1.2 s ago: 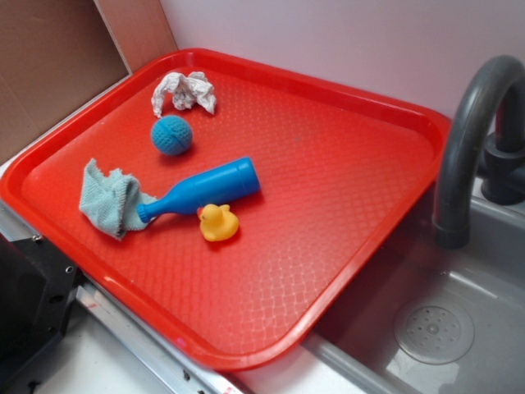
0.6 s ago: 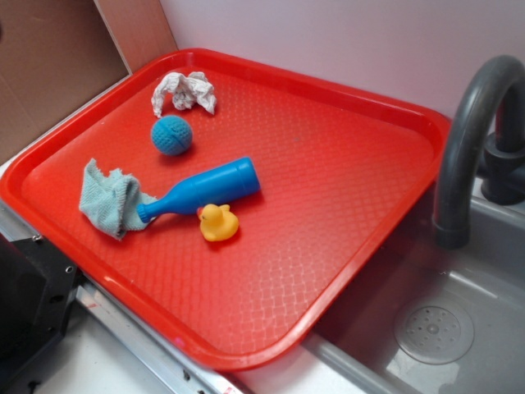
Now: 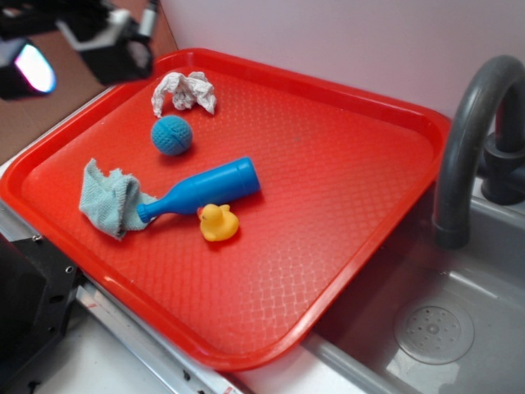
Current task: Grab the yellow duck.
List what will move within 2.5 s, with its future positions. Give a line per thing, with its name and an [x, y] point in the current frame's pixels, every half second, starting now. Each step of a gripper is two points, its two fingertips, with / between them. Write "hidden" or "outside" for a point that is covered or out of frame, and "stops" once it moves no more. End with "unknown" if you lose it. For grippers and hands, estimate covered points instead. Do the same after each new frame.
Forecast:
yellow rubber duck: [218, 223] [218, 223] [218, 223] [219, 224] [219, 225] [197, 188]
robot's right gripper: [63, 100]/[141, 85] [167, 178]/[238, 165] [189, 218]/[256, 209] [204, 238]/[265, 230] [208, 237]/[255, 233] [171, 149]/[214, 152]

